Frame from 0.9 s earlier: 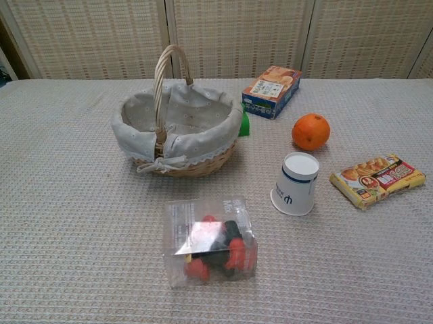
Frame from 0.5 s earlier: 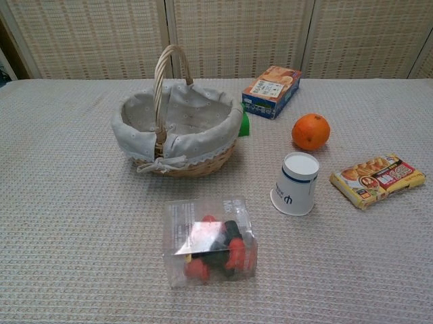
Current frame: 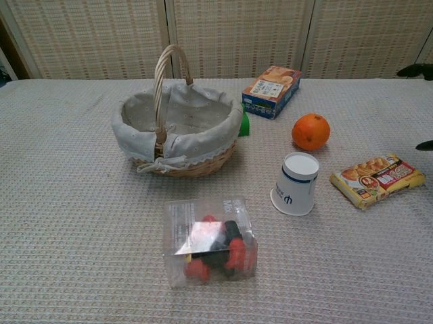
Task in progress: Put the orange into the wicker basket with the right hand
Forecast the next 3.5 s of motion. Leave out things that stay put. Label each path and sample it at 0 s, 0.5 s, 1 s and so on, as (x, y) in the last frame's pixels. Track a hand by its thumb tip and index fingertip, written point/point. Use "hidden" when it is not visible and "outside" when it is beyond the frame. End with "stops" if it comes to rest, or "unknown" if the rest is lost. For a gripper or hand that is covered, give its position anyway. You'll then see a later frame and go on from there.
orange: (311, 132) (311, 132) (306, 134) (281, 104) (230, 80) (201, 111) (186, 125) (177, 134)
right hand: (416, 147)/(397, 74) (339, 152)/(327, 92) (298, 151)/(293, 100) (268, 118)/(268, 73) (216, 93)/(216, 46) (213, 123)/(206, 61) (297, 116)/(280, 34) (348, 111)/(324, 17)

